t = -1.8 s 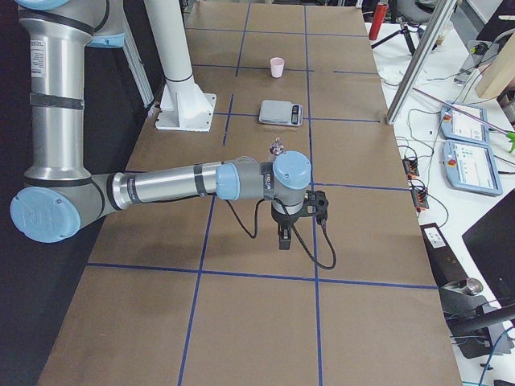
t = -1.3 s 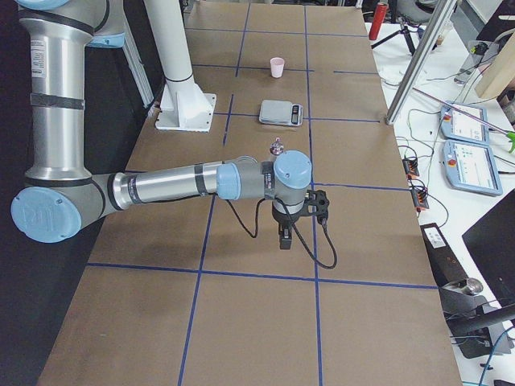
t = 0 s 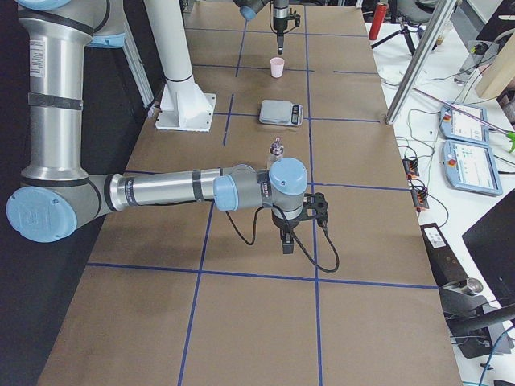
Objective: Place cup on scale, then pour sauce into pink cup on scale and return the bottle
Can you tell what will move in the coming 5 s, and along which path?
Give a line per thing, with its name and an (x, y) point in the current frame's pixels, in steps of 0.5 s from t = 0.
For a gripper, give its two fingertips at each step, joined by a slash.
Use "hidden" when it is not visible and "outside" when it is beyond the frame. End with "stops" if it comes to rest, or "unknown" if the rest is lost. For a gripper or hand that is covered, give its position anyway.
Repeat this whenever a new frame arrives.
pink cup: (277, 68) (277, 68) (277, 72) (277, 80) (277, 87) (276, 95) (275, 101) stops
robot's left gripper: (280, 49)/(280, 56) (277, 58)/(276, 65) (275, 64)/(275, 66) (278, 65)/(278, 65) (276, 82)/(276, 82) (272, 93)/(272, 94) (274, 98)/(274, 98) (274, 99)/(274, 99) (273, 96)/(275, 99) (269, 74)/(273, 80) (272, 68)/(276, 74)
robot's right gripper: (284, 222)/(287, 249) (284, 222)/(287, 249) (284, 222)/(287, 249) (284, 222)/(287, 249) (284, 222)/(287, 249) (283, 222)/(285, 249) (281, 223)/(283, 250) (280, 224)/(282, 251) (280, 222)/(283, 249) (280, 199)/(283, 225) (271, 156)/(271, 179)

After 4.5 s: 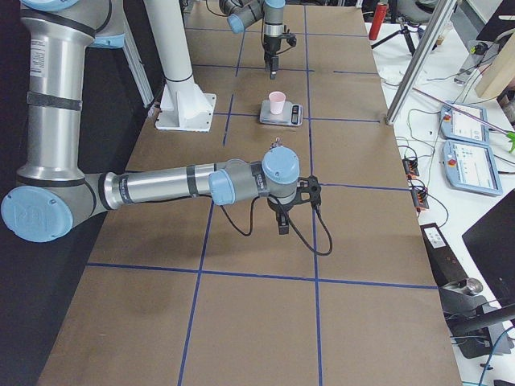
robot's left gripper: (269, 75)/(273, 81) (272, 68)/(275, 75) (281, 64)/(284, 71) (296, 44)/(294, 52) (300, 28)/(297, 37) stops
robot's right gripper: (280, 202)/(283, 228) (271, 158)/(272, 182) (258, 130)/(256, 150) (253, 130)/(250, 147) (260, 135)/(256, 151) (267, 141)/(264, 157) (271, 145)/(268, 161) (272, 150)/(270, 166) (272, 154)/(270, 169) (274, 155)/(272, 171) (276, 155)/(275, 170)

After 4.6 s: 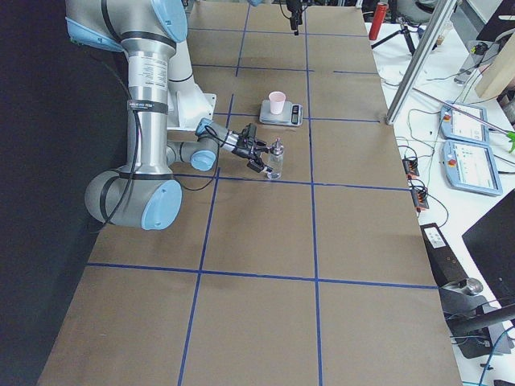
clear glass sauce bottle: (275, 161) (275, 161) (275, 161) (275, 161) (276, 160) (276, 148) (275, 133) (275, 118) (275, 112) (278, 110) (282, 108)
robot's right gripper: (275, 156)/(273, 171) (277, 154)/(275, 169) (279, 156)/(277, 171) (281, 157)/(279, 172) (283, 158)/(282, 169) (285, 143)/(286, 153) (283, 129)/(285, 138) (281, 116)/(283, 122) (280, 113)/(283, 116) (282, 111)/(286, 109) (287, 110)/(292, 104)

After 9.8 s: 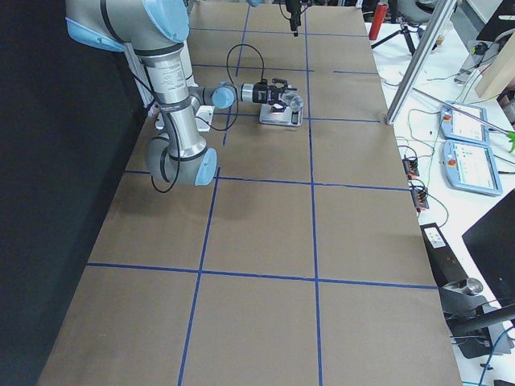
clear glass sauce bottle: (291, 99) (290, 106) (289, 114) (287, 120) (284, 127) (282, 133) (278, 145) (276, 154) (274, 161) stops
robot's right gripper: (296, 106)/(298, 91) (297, 106)/(298, 92) (295, 118)/(296, 106) (293, 119)/(294, 111) (292, 116)/(293, 116) (289, 124)/(290, 131) (285, 138)/(286, 148) (282, 155)/(283, 166) stops

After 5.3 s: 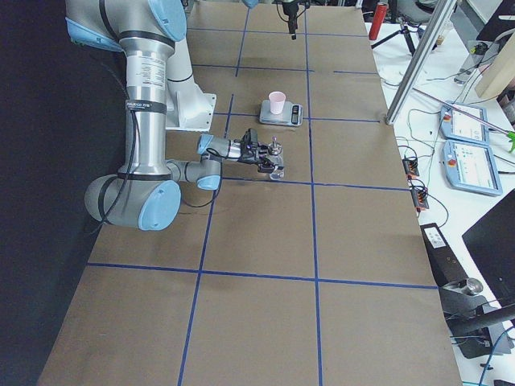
robot's right gripper: (282, 157)/(284, 168) (280, 159)/(282, 169) (277, 161)/(279, 172) (275, 159)/(277, 175) (274, 160)/(277, 175) (271, 161)/(274, 176) (266, 164)/(269, 179) (257, 167)/(260, 183) (246, 172)/(249, 188) (240, 188)/(243, 206) (253, 200)/(257, 219)

